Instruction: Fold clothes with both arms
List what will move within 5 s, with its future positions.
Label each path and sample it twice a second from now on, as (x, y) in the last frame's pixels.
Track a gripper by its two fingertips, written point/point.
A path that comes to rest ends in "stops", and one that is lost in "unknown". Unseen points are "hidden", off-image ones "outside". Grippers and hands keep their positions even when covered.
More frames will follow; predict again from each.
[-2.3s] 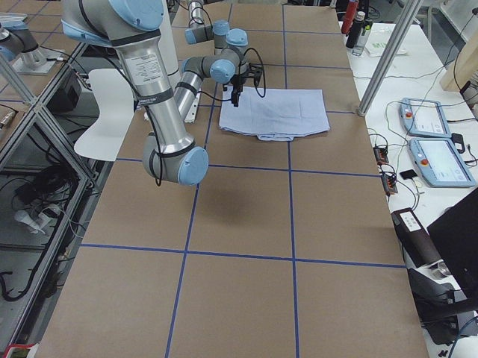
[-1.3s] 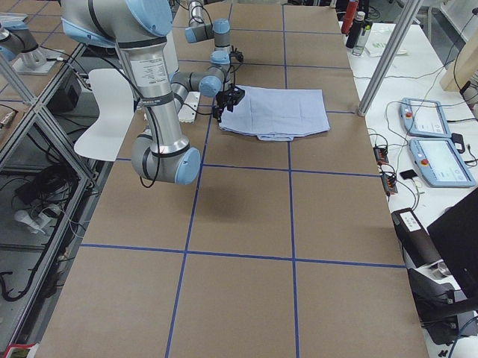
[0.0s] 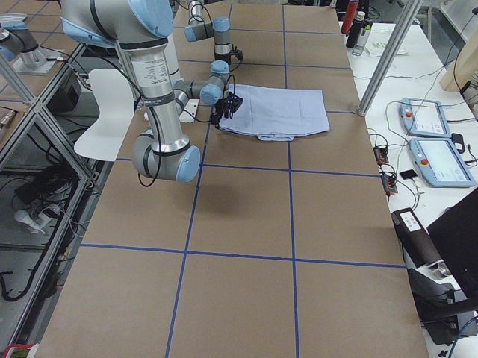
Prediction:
light blue shirt: (274, 113) (274, 113) (274, 113) (274, 113) (273, 112) (273, 112) (267, 111) (256, 108) (245, 106) stops
robot's left gripper: (226, 89)/(226, 89) (226, 89)/(226, 89) (225, 88)/(226, 88) (226, 88)/(226, 88) (226, 88)/(226, 88) (226, 87)/(226, 87) (225, 82)/(225, 82) (217, 75)/(217, 76) (202, 64)/(202, 64) (202, 57)/(202, 57) (216, 55)/(216, 55)
robot's right gripper: (226, 118)/(218, 129) (225, 120)/(217, 130) (225, 121)/(218, 129) (224, 123)/(220, 128) (223, 124)/(222, 126) (224, 122)/(223, 123) (220, 112)/(220, 113) (211, 105)/(210, 106) (199, 92)/(198, 93) (205, 87)/(204, 88) (224, 87)/(223, 87)

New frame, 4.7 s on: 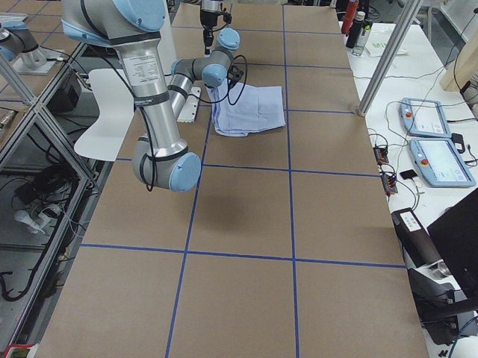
light blue shirt: (245, 105) (249, 106) (252, 106) (255, 106) (257, 107) (259, 108) stops
robot's left gripper: (207, 55)/(208, 55) (222, 56)/(222, 56) (239, 59)/(239, 59) (255, 65)/(255, 65) (264, 71)/(264, 71) (268, 74)/(268, 74) (269, 75)/(269, 76) (270, 71)/(274, 74) (276, 58)/(282, 63) (282, 38)/(284, 44) (283, 13)/(282, 20)
robot's right gripper: (212, 87)/(211, 88) (231, 87)/(231, 88) (246, 92)/(245, 92) (256, 95)/(255, 96) (268, 101)/(267, 101) (276, 107)/(276, 107) (278, 106)/(276, 108) (281, 97)/(274, 109) (285, 94)/(279, 108) (297, 113)/(295, 129) (292, 147)/(296, 165)

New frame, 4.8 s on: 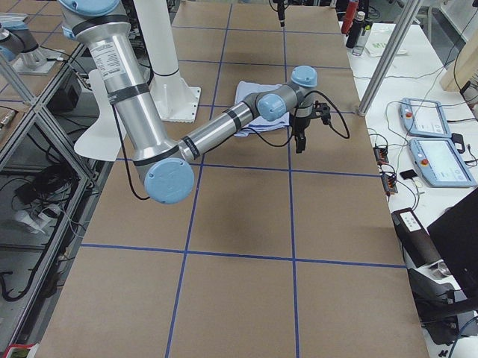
robot's left gripper: (283, 20)/(283, 27) outside/(278, 3) outside outside outside outside/(258, 0) outside outside stops
robot's right gripper: (295, 135)/(298, 152) (279, 181)/(285, 202) (262, 209)/(267, 234) (252, 224)/(254, 250) (252, 226)/(254, 252) (252, 226)/(254, 252) (252, 229)/(252, 255) (253, 232)/(253, 258) (261, 229)/(257, 255) (254, 229)/(249, 255) (248, 215)/(242, 240)

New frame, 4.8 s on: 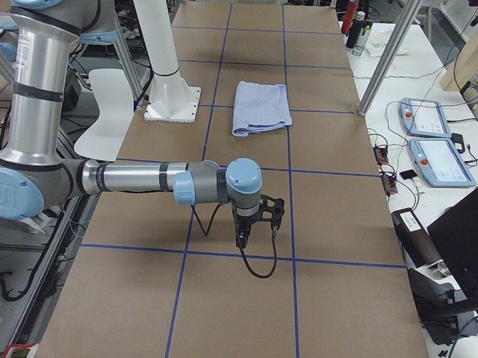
robot's right gripper: (251, 219)/(245, 244) (241, 217)/(237, 242) (238, 221)/(235, 246) stops

